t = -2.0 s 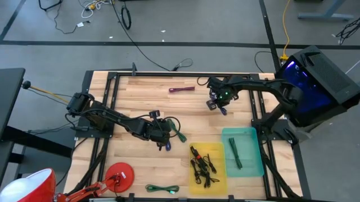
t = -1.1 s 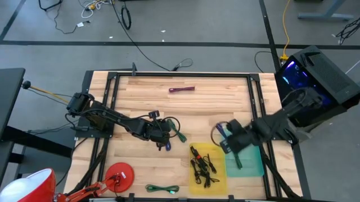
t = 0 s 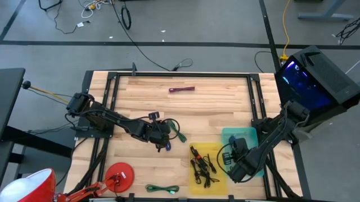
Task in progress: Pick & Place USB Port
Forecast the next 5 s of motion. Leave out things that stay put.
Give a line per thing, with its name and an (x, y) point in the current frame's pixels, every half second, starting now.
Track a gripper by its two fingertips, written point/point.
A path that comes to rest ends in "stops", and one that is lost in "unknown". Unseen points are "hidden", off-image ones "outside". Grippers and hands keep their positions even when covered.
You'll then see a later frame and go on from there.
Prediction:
blue bundled cable: (167, 139) (167, 139) (167, 139) (167, 139) (169, 138) (173, 137) (177, 135) (180, 132) (181, 127) (182, 130) (181, 131)
robot's left gripper: (165, 125)/(166, 129) (164, 130)/(164, 134) (167, 140)/(165, 143) (165, 142)/(162, 144) (169, 137)/(167, 140) (169, 137)/(166, 139) (170, 135)/(170, 135) (177, 128)/(177, 128) (179, 127)/(179, 127) (179, 130)/(179, 131) (182, 130)/(181, 134)
robot's right gripper: (236, 153)/(238, 153) (234, 142)/(237, 141) (232, 137)/(235, 136) (229, 135)/(232, 134) (229, 135)/(232, 134) (229, 135)/(232, 134) (227, 134)/(230, 133) (209, 131)/(211, 129) (187, 140)/(190, 134) (179, 134)/(183, 124) (180, 128)/(180, 126)

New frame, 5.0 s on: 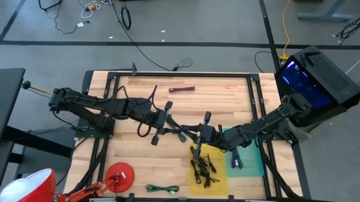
blue cable with white tag: (235, 151) (235, 151) (235, 151) (235, 151) (235, 151) (235, 151) (235, 151) (236, 159) (237, 166) (237, 169) (237, 169)
blue bundled cable: (181, 131) (199, 133) (230, 143) (244, 147) (245, 147) (245, 148) (245, 148) (248, 153) (249, 159) stops
teal plastic tray: (242, 152) (242, 152) (242, 152) (242, 152) (242, 152) (242, 152) (242, 152) (245, 159) (247, 166) stops
robot's left gripper: (182, 130)/(181, 134) (169, 126)/(168, 131) (157, 127)/(156, 131) (155, 133)/(154, 137) (155, 134)/(153, 138) (156, 130)/(155, 135) (156, 129)/(155, 134) (156, 129)/(155, 134) (155, 130)/(154, 135) (155, 130)/(154, 134) (156, 124)/(155, 129)
robot's right gripper: (180, 128)/(180, 126) (195, 132)/(195, 131) (224, 146)/(225, 146) (242, 144)/(243, 144) (242, 145)/(246, 144) (240, 123)/(247, 121) (234, 118)/(241, 117) (229, 130)/(235, 128) (221, 137)/(226, 135) (220, 130)/(226, 128) (200, 112)/(204, 109)

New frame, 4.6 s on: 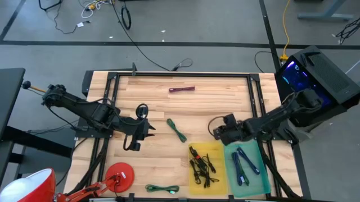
robot's left gripper: (155, 130)/(154, 134) (156, 123)/(155, 128) (157, 119)/(156, 124) (155, 120)/(154, 125) (155, 120)/(154, 125) (155, 120)/(155, 125) (156, 120)/(156, 124) (156, 121)/(155, 125) (158, 121)/(158, 126) (159, 123)/(158, 127) (152, 112)/(152, 117)
robot's right gripper: (217, 128)/(222, 126) (199, 107)/(203, 105) (186, 91)/(190, 88) (183, 90)/(187, 85) (183, 94)/(186, 89) (172, 98)/(176, 93) (176, 90)/(180, 86) (169, 98)/(171, 92) (179, 104)/(181, 98) (168, 95)/(170, 91) (162, 125)/(162, 121)

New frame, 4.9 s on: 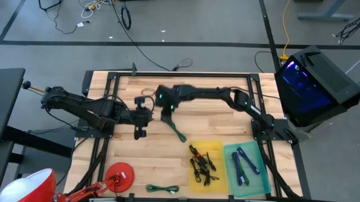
maroon bundled cable: (182, 89) (182, 89) (182, 89) (182, 89) (182, 89) (182, 89) (182, 89) (182, 89) (182, 89) (178, 88) (177, 109)
robot's left gripper: (154, 115)/(154, 119) (149, 109)/(150, 113) (151, 99)/(152, 103) (164, 99)/(165, 103) (172, 98)/(173, 101) (174, 90)/(175, 93) (172, 89)/(173, 94) (172, 87)/(173, 92) (171, 89)/(172, 93) (169, 92)/(169, 93) (162, 107)/(162, 108)
robot's right gripper: (161, 118)/(162, 114) (169, 140)/(169, 136) (167, 152)/(168, 147) (170, 141)/(172, 136) (181, 131)/(185, 127) (183, 138)/(186, 133) (183, 138)/(186, 133) (183, 137)/(186, 133) (183, 137)/(186, 133) (183, 136)/(186, 131) (189, 125)/(192, 121)

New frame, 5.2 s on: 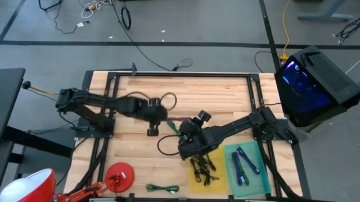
maroon bundled cable: (177, 119) hidden hidden hidden hidden (186, 135) (207, 150) (229, 163) (240, 166) (246, 168) (247, 170)
robot's left gripper: (162, 118)/(162, 118) (163, 125)/(163, 126) (161, 125)/(161, 126) (159, 128)/(159, 128) (158, 125)/(158, 127) (145, 117)/(146, 122) (143, 122)/(144, 126) (142, 127)/(143, 132) (142, 130)/(143, 135) stops
robot's right gripper: (186, 122)/(190, 118) (167, 132)/(169, 125) (169, 132)/(172, 123) (170, 128)/(172, 120) (171, 126)/(171, 126) (191, 133)/(192, 133) (206, 150)/(206, 149) (228, 163)/(229, 163) (246, 168)/(247, 168) stops

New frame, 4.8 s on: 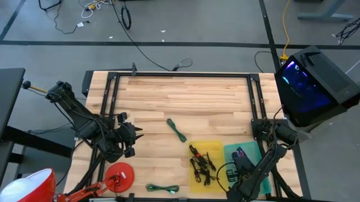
green bundled cable: (177, 130) (177, 130) (177, 130) (177, 130) (177, 130) (177, 130) (177, 130) (176, 130) (183, 134) (199, 145) (242, 164)
robot's right gripper: (247, 167)/(249, 167) (240, 165)/(247, 164) (211, 150)/(218, 147) (178, 138)/(183, 133) (173, 134)/(177, 129) (173, 134)/(177, 130) (174, 132)/(178, 128) (176, 131)/(177, 130) (171, 128)/(172, 128) (198, 147)/(198, 147) (238, 172)/(239, 172)

